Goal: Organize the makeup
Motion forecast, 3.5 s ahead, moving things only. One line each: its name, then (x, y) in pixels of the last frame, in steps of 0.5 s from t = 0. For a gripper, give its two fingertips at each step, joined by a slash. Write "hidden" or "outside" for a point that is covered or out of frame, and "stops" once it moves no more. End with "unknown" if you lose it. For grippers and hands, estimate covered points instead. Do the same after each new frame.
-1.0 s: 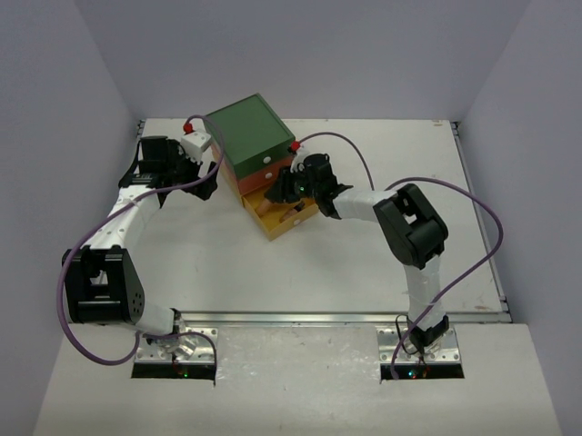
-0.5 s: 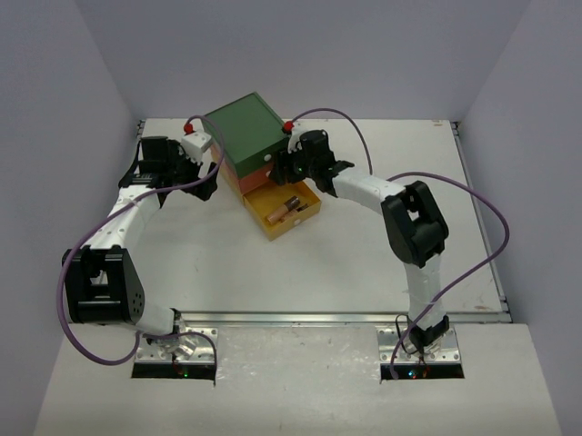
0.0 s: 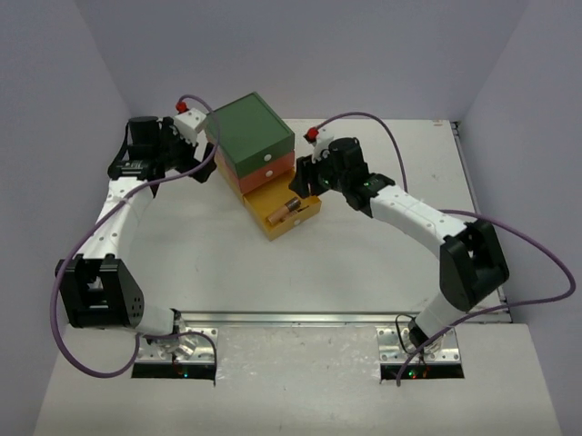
yellow drawer: (281, 203) (281, 203) (272, 192) (260, 176) (255, 170) stops
robot's left gripper: (190, 148)/(216, 166) (211, 115)/(237, 133) (207, 114)/(235, 131) (210, 112)/(236, 130) (212, 112)/(238, 130) (209, 119)/(235, 138) (148, 159)/(183, 176) (162, 236)/(193, 250)
robot's right gripper: (290, 186)/(302, 181) (303, 230)/(313, 228) (285, 221)/(293, 222) (268, 197)/(275, 199) (265, 191)/(273, 192) (283, 193)/(294, 193) (369, 228)/(397, 234) (391, 244)/(419, 256)

